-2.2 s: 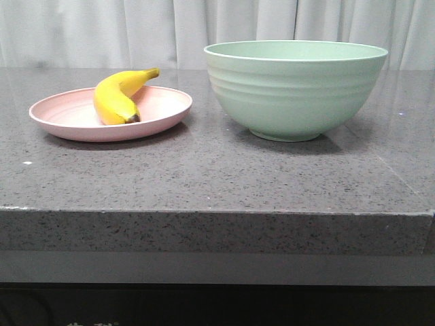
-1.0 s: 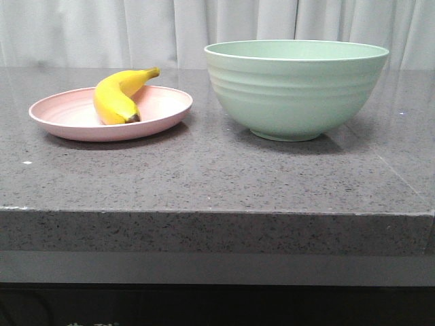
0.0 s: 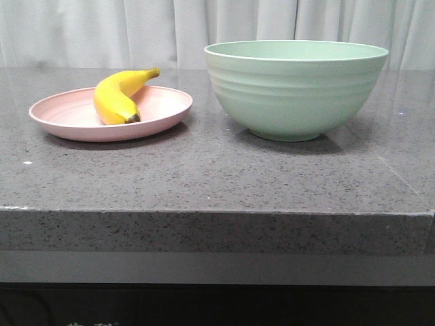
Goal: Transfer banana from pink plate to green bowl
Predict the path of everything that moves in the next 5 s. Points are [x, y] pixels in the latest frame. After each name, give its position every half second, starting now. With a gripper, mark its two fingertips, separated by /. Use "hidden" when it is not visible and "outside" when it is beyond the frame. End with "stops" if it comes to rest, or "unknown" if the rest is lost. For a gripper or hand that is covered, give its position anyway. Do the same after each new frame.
yellow banana: [120, 94] [120, 94] [120, 94] [120, 94] [120, 94] [122, 94] [121, 75] [82, 3] hidden [73, 15] [80, 16]
robot's left gripper: outside outside outside [33, 42]/[85, 38] [70, 95]/[118, 91] [81, 112]/[122, 108] [92, 91]/[118, 88] outside outside outside outside

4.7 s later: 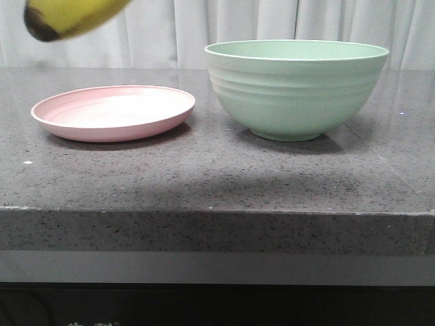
yellow banana: [73, 15] [84, 16] [94, 18] [102, 19] [102, 19] [103, 19] [103, 20] [103, 21] [128, 27] [149, 33] hidden

